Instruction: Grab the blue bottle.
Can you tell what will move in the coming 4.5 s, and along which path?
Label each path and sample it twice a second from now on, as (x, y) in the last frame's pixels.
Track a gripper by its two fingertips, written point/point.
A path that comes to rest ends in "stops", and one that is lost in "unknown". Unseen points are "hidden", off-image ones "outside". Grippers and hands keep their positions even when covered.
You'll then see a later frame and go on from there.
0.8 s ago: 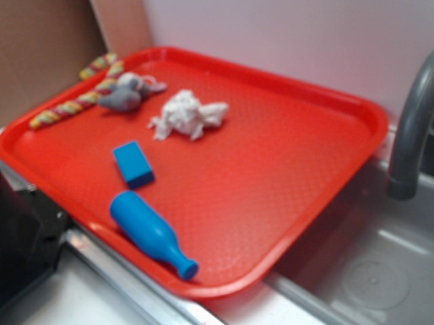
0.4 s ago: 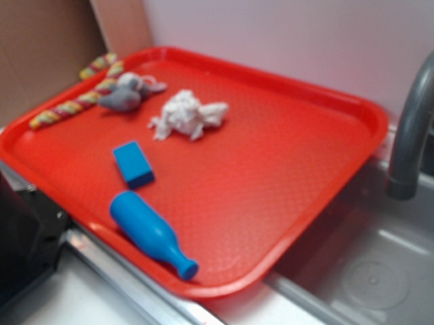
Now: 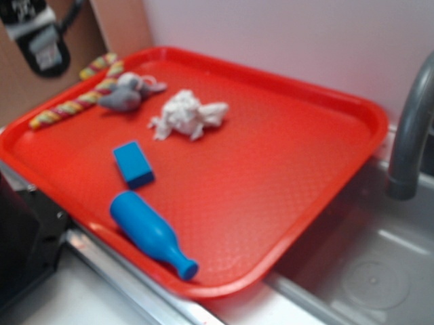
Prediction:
blue plastic bottle: (151, 232) (151, 232) (151, 232) (151, 232) (163, 224) (180, 214) (183, 213) (169, 229) (164, 238) (103, 211)
black two-finger gripper: (54, 72)/(42, 15) (54, 96)/(42, 40) (73, 133)/(84, 76) (86, 199)/(119, 137) (106, 219)/(142, 161) (129, 220)/(163, 169) (138, 224)/(176, 175) (133, 251)/(176, 206) (128, 260)/(165, 217) (76, 233)/(103, 194)

